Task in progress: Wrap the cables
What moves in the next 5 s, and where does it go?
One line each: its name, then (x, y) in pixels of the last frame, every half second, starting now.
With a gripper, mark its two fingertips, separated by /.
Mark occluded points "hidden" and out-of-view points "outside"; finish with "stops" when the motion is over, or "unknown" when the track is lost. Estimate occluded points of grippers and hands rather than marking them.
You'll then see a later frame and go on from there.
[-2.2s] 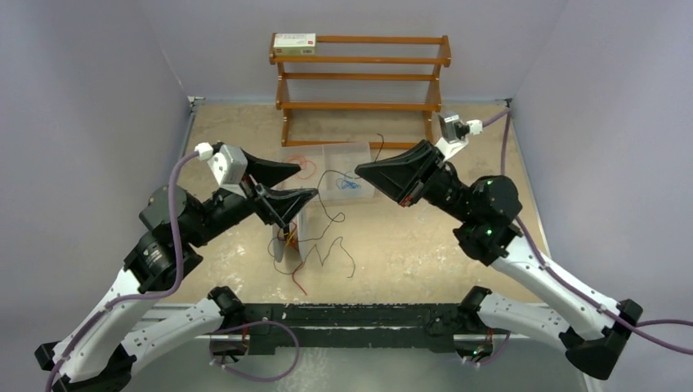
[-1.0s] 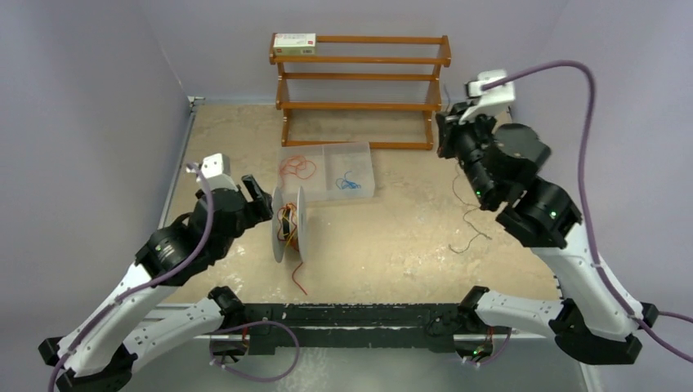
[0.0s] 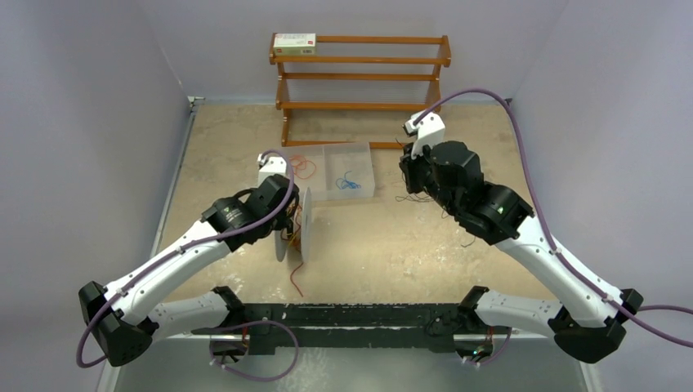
white cable spool: (293, 224) (313, 231) (335, 237) (345, 237) stops
thin black cable: (432, 199) (434, 206) (433, 215) (424, 219) (419, 217) (405, 211) (398, 208) (393, 206) (389, 206) stops
robot's left gripper: (277, 213)/(278, 214) (294, 214)/(295, 214) (328, 218)/(329, 219) (339, 216)/(339, 217) (344, 212)/(344, 214) (345, 212)/(345, 214) (344, 213)/(346, 216) (343, 215)/(345, 219) (344, 216)/(346, 221) (346, 216)/(348, 223) (349, 218)/(350, 220)
robot's right gripper: (402, 161)/(402, 161) (412, 165)/(412, 165) (403, 191)/(403, 191) (396, 202)/(396, 202) (388, 195)/(387, 195) (374, 198)/(374, 198) (370, 199)/(370, 199) (366, 199)/(366, 199) (360, 197)/(360, 197) (356, 199)/(356, 199) (355, 200)/(355, 200)

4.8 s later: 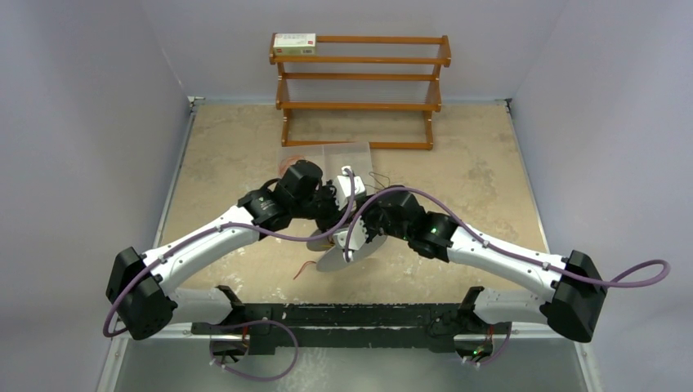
white cable spool: (345, 239) (345, 240) (336, 242) (326, 243) (318, 244) (318, 244) (317, 244) (317, 244) (317, 244) (316, 239) (317, 229)
thin black cable: (387, 206) (388, 207) (386, 211) (385, 216) (383, 220) (383, 218) (382, 218) (382, 218) (382, 218) (387, 212) (392, 207)
robot's left gripper: (348, 218)/(349, 220) (347, 218)/(347, 219) (341, 219)/(341, 220) (326, 225)/(327, 227) (321, 223)/(321, 224) (320, 223)/(321, 224) (319, 223)/(320, 225) (319, 224)/(319, 225) (319, 225)/(320, 226) (318, 224)/(319, 226) (311, 207)/(312, 208)
robot's right gripper: (355, 199)/(355, 199) (357, 201)/(357, 200) (367, 209)/(368, 201) (372, 204)/(378, 191) (364, 202)/(372, 189) (356, 199)/(364, 186) (378, 186)/(391, 174) (368, 208)/(382, 198) (364, 204)/(373, 198) (380, 186)/(380, 186) (404, 189)/(404, 189)

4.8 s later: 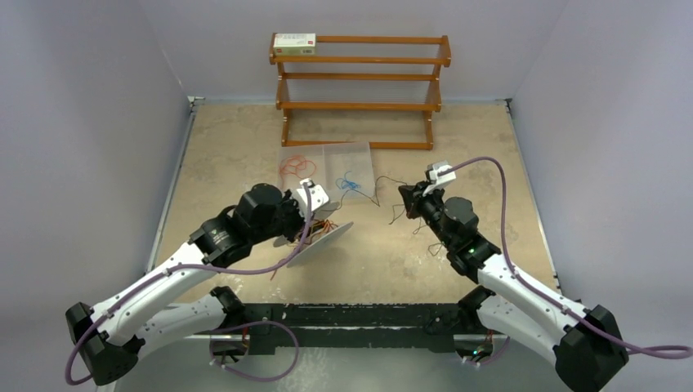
white cable spool: (314, 234) (323, 218) (329, 203) (326, 174) (313, 150) (304, 154) (299, 165) (304, 184) (314, 200) (326, 213) (328, 215)
thin black cable: (392, 208) (392, 206) (391, 202) (381, 195) (357, 203) (333, 214) (332, 221) (339, 218) (359, 210) (372, 206) (363, 217)
robot's left gripper: (312, 214)/(313, 216) (310, 200)/(311, 201) (313, 186)/(314, 187) (296, 155)/(298, 155) (282, 139)/(283, 139) (281, 141)/(283, 141) (279, 153)/(281, 153) (285, 168)/(287, 168) (303, 182)/(304, 183) (312, 196)/(313, 197) (309, 188)/(310, 189)
robot's right gripper: (400, 186)/(400, 186) (406, 192)/(406, 192) (403, 198)/(403, 198) (392, 209)/(392, 209) (358, 222)/(358, 222) (325, 222)/(325, 222) (311, 202)/(311, 202) (320, 174)/(320, 174) (350, 152)/(350, 152) (364, 175)/(364, 175) (356, 200)/(356, 200)

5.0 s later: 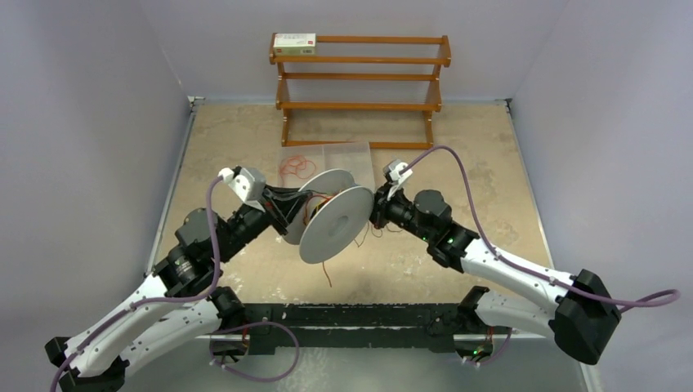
white cable spool: (328, 215) (323, 206) (323, 188) (317, 170) (318, 158) (317, 153) (315, 162) (311, 175) (305, 191) (306, 200) (309, 190)
thin black cable: (363, 218) (356, 215) (347, 209) (331, 208) (320, 214) (319, 225) (330, 217) (323, 222) (302, 237) (314, 252) (317, 256)
robot's left gripper: (308, 188)/(309, 188) (297, 173)/(298, 174) (293, 161)/(294, 162) (278, 143)/(279, 144) (276, 135)/(278, 135) (285, 132)/(286, 132) (293, 139)/(295, 139) (294, 147)/(295, 147) (301, 164)/(303, 164) (303, 174)/(305, 174) (300, 164)/(302, 165)
robot's right gripper: (356, 201)/(356, 201) (351, 201)/(351, 201) (343, 204)/(343, 204) (336, 216)/(336, 215) (324, 234)/(324, 234) (318, 240)/(318, 240) (304, 212)/(304, 211) (292, 195)/(293, 193) (295, 187)/(296, 186) (314, 174)/(315, 173) (345, 212)/(357, 200)

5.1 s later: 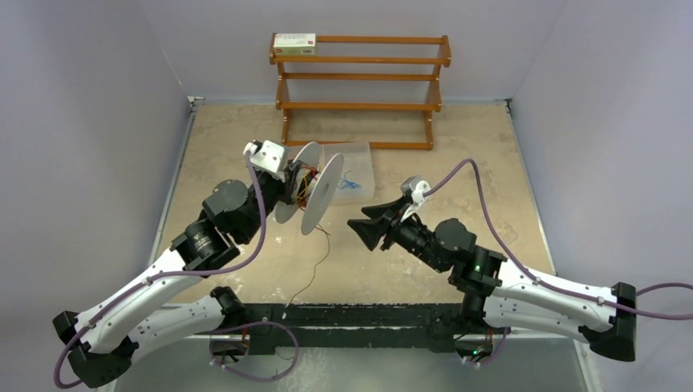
white cable spool: (310, 187) (305, 165) (304, 153) (304, 152) (305, 152) (307, 153) (311, 158) (320, 172) (330, 181) (341, 196) (337, 214)
thin black cable: (317, 257) (318, 241) (318, 233) (318, 232) (318, 232) (317, 233) (316, 237) (316, 240) (331, 232) (352, 202) (358, 203)
robot's left gripper: (298, 160)/(300, 160) (282, 137)/(284, 138) (280, 131)/(282, 131) (281, 129)/(282, 129) (282, 129)/(284, 129) (284, 131)/(285, 131) (291, 134)/(293, 134) (303, 145)/(304, 145) (312, 151)/(313, 151) (335, 168)/(337, 169) (332, 186)/(333, 188)
robot's right gripper: (348, 220)/(360, 209) (325, 248)/(336, 240) (306, 244)/(316, 239) (320, 237)/(330, 234) (314, 251)/(324, 249) (304, 256)/(305, 256) (298, 260)/(298, 260) (304, 254)/(304, 254) (335, 223)/(335, 223) (354, 199)/(354, 199) (373, 180)/(373, 180)

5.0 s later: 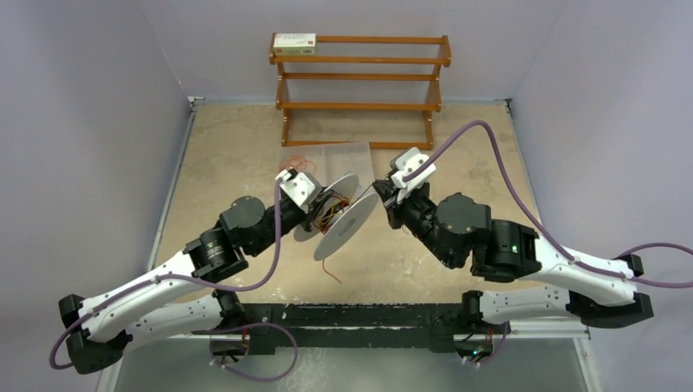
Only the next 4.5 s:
white cable spool: (337, 215) (332, 228) (326, 222) (331, 204) (335, 184) (330, 171) (324, 168) stops
thin black cable: (358, 204) (358, 211) (355, 221) (352, 200) (352, 173) (346, 167) (346, 171) (345, 173) (347, 177) (349, 178)
robot's left gripper: (331, 189)/(332, 190) (325, 205)/(326, 207) (312, 193)/(313, 195) (314, 180)/(315, 181) (303, 151)/(304, 152) (301, 141)/(302, 142) (291, 139)/(292, 140) stops
robot's right gripper: (376, 178)/(376, 178) (387, 182)/(387, 182) (373, 205)/(373, 205) (361, 203)/(362, 203) (347, 212)/(357, 202) (352, 224)/(366, 208) (374, 226)/(391, 207) (364, 219)/(383, 200) (361, 215)/(374, 196) (364, 205)/(365, 203)

